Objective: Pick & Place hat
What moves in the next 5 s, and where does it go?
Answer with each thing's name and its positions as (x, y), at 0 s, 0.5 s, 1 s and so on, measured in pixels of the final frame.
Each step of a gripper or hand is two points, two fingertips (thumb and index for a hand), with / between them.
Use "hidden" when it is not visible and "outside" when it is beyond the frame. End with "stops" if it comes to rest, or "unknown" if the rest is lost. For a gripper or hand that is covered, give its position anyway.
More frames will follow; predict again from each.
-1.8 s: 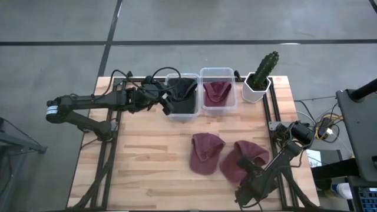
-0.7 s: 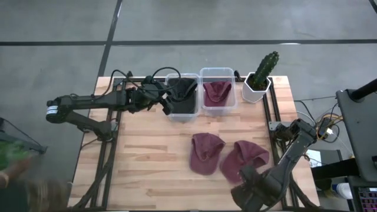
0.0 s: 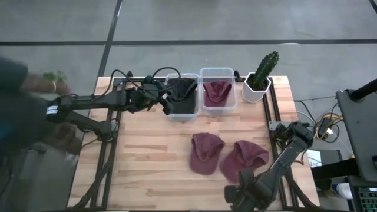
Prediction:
maroon baseball cap: (244, 161) (244, 161) (244, 161) (244, 161) (243, 161) (241, 161) (238, 161) (236, 161) (236, 161) (240, 154) (230, 133)
human hand: (65, 84)/(70, 92) (38, 56)/(41, 65) (21, 40)/(24, 48) outside outside outside outside outside outside outside outside
robot's right gripper: (242, 195)/(250, 194) (252, 176)/(260, 176) (251, 175)/(258, 174) (250, 177)/(257, 176) (248, 177)/(255, 176) (244, 176)/(251, 176) (244, 174)/(248, 174) (246, 173)/(247, 173) (249, 170)/(249, 170) (258, 162)/(258, 162) (248, 142)/(248, 142)

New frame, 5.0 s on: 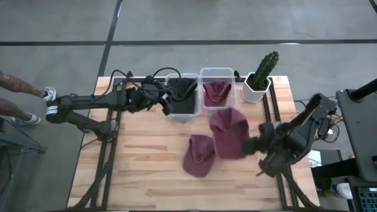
maroon baseball cap: (230, 133) (227, 106) (224, 79) (219, 69) (215, 75) (214, 82) (216, 85) stops
human hand: outside outside outside (40, 23)/(43, 29) (64, 35)/(66, 41) (99, 39)/(101, 46) (159, 12)/(159, 19) outside outside outside outside
robot's left gripper: (169, 87)/(174, 93) (169, 87)/(174, 93) (169, 87)/(174, 93) (178, 92)/(181, 100) (159, 97)/(160, 105) (158, 103)/(159, 110) stops
robot's right gripper: (248, 142)/(248, 142) (251, 104)/(251, 104) (243, 82)/(243, 82) (237, 75)/(237, 75) (231, 81)/(231, 81) (228, 87)/(228, 87) (230, 91)/(230, 91) (230, 91)/(231, 91) (228, 92)/(232, 92) (226, 85)/(229, 84) (223, 86)/(224, 86)

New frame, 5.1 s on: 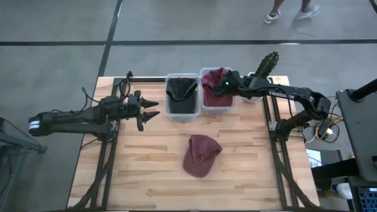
maroon baseball cap: (201, 155) (201, 155) (201, 155) (201, 155) (201, 155) (201, 155) (201, 155) (201, 156) (196, 150) (211, 111) (219, 85)
robot's right gripper: (223, 87)/(224, 87) (223, 90)/(225, 90) (219, 103)/(220, 103) (223, 160)/(224, 159) (215, 168)/(219, 168) (210, 165)/(215, 165) (208, 160)/(212, 161) (208, 160)/(208, 160) (204, 152)/(204, 152) (229, 107)/(229, 107) (231, 83)/(231, 83)

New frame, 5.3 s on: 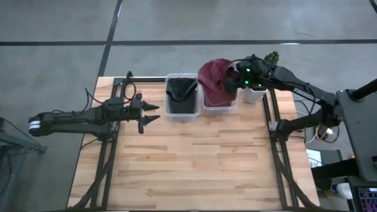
maroon baseball cap: (217, 81) (215, 83) (215, 87) stops
robot's left gripper: (159, 108)/(160, 115) (159, 108)/(160, 115) (159, 108)/(160, 115) (159, 108)/(160, 115) (159, 108)/(160, 115) (159, 108)/(160, 115) (159, 108)/(160, 115) (158, 108)/(159, 116) (153, 110)/(153, 118) (152, 116)/(151, 124) (152, 118)/(151, 125)
robot's right gripper: (228, 81)/(228, 81) (222, 83)/(222, 83) (223, 87)/(224, 87) (224, 89)/(227, 88) (230, 85)/(233, 83) (226, 79)/(226, 79) (223, 85)/(223, 85) (229, 79)/(229, 79) (235, 95)/(235, 95) (235, 105)/(235, 105) (231, 116)/(231, 116)

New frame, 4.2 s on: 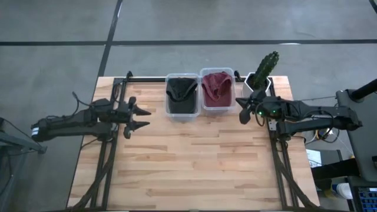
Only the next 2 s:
robot's right gripper: (235, 99)/(235, 99) (231, 114)/(231, 114) (233, 119)/(233, 119) (237, 116)/(237, 116) (236, 117)/(236, 117)

